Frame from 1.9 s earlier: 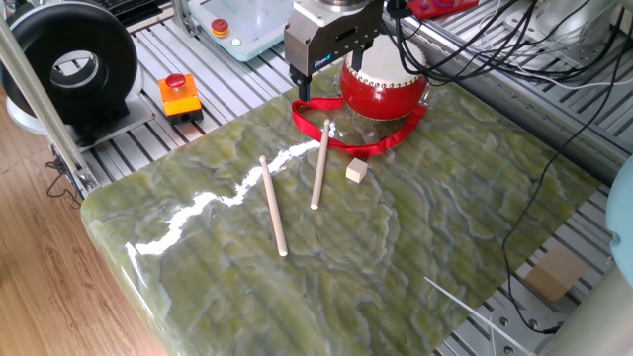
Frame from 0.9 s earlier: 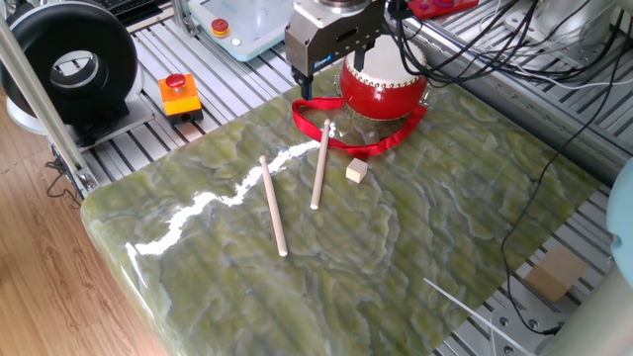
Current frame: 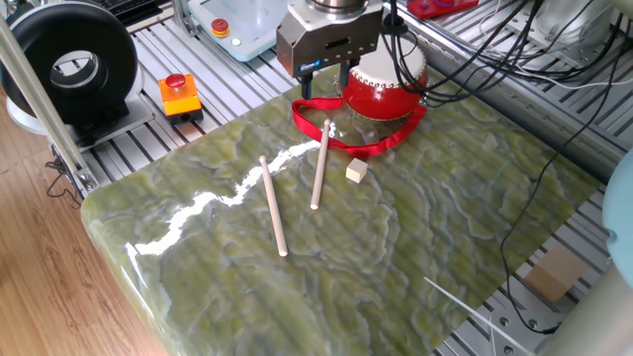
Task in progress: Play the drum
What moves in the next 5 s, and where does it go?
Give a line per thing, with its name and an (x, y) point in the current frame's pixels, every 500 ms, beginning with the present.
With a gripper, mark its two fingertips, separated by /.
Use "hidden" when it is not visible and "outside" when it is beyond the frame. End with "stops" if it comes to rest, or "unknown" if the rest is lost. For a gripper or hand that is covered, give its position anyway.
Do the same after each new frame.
gripper: (323, 91)/(327, 89) (320, 94)/(324, 93) (316, 102)/(320, 101) (310, 118)/(314, 117) (317, 133)/(321, 132) (322, 141)/(326, 140) (322, 139)/(325, 138) (315, 135)/(319, 134) (322, 116)/(326, 116) (320, 117)/(325, 117) (329, 109)/(331, 107)

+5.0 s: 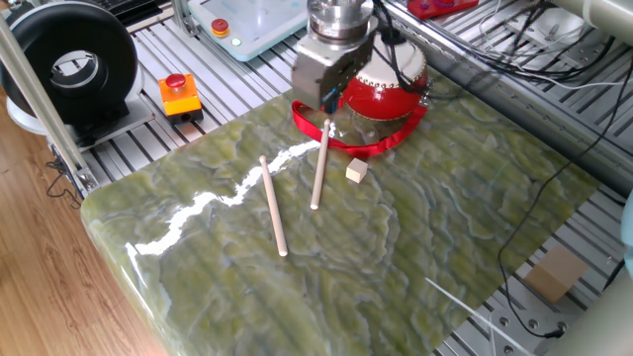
gripper: (329, 109)/(331, 107) (332, 103)/(333, 101) (328, 100)/(327, 97) (334, 97)/(333, 94) (318, 90)/(316, 87) (323, 96)/(322, 93) (316, 109)/(317, 106) (312, 108)/(316, 107) (313, 106)/(317, 106) (324, 108)/(328, 108) (329, 114)/(333, 113)

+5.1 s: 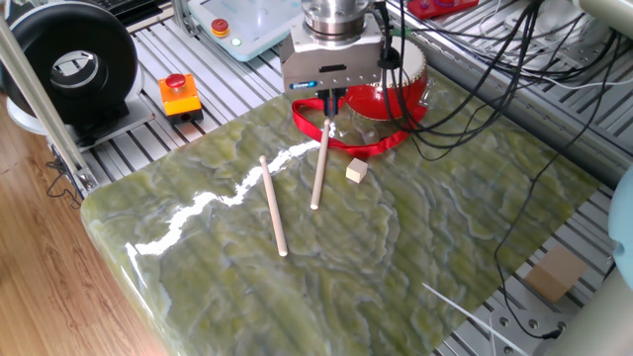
gripper: (331, 113)/(335, 113) (324, 104)/(328, 103) (313, 98)/(317, 98) (308, 98)/(311, 97) (309, 118)/(313, 118) (312, 131)/(316, 131) (306, 118)/(309, 118) (307, 125)/(311, 124) (314, 138)/(317, 138) (319, 149)/(323, 149) (304, 167)/(308, 167)

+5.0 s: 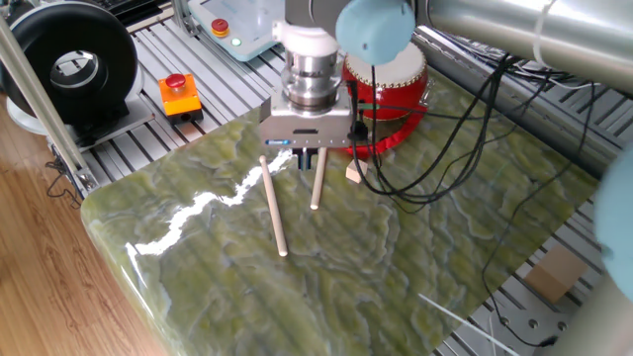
gripper: (304, 167)/(308, 167) (304, 166)/(308, 166) (306, 172)/(310, 172) (305, 174)/(309, 174) (307, 174)/(311, 174) (314, 179)/(317, 179) (314, 173)/(318, 172) (309, 169)/(313, 168) (312, 170)/(315, 169) (314, 170)/(318, 169) (317, 172)/(320, 171)

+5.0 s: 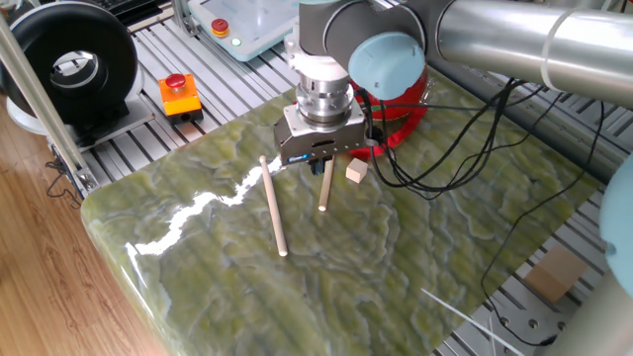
gripper: (317, 172)/(320, 171) (310, 173)/(333, 170) (323, 182)/(334, 181) (319, 185)/(331, 185) (308, 186)/(332, 187) (319, 193)/(331, 193) (320, 193)/(332, 193) (314, 185)/(326, 185) (315, 180)/(327, 180) (314, 175)/(326, 174) (319, 178)/(330, 177)

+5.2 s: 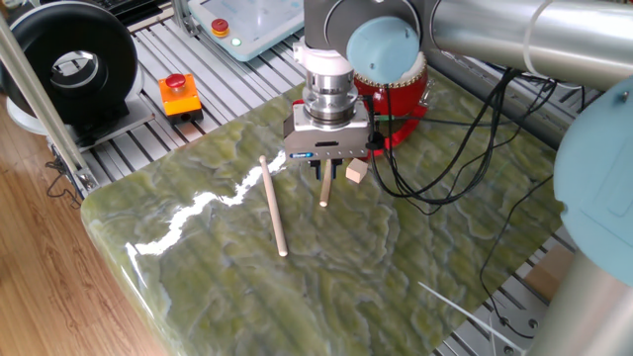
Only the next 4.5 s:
gripper: (321, 178)/(333, 178) (321, 179)/(333, 179) (318, 177)/(330, 177) (319, 177)/(330, 177) (319, 179)/(328, 178) (323, 184)/(327, 184) (323, 186)/(327, 186) (323, 187)/(326, 187) (318, 186)/(322, 186) (316, 185)/(320, 185)

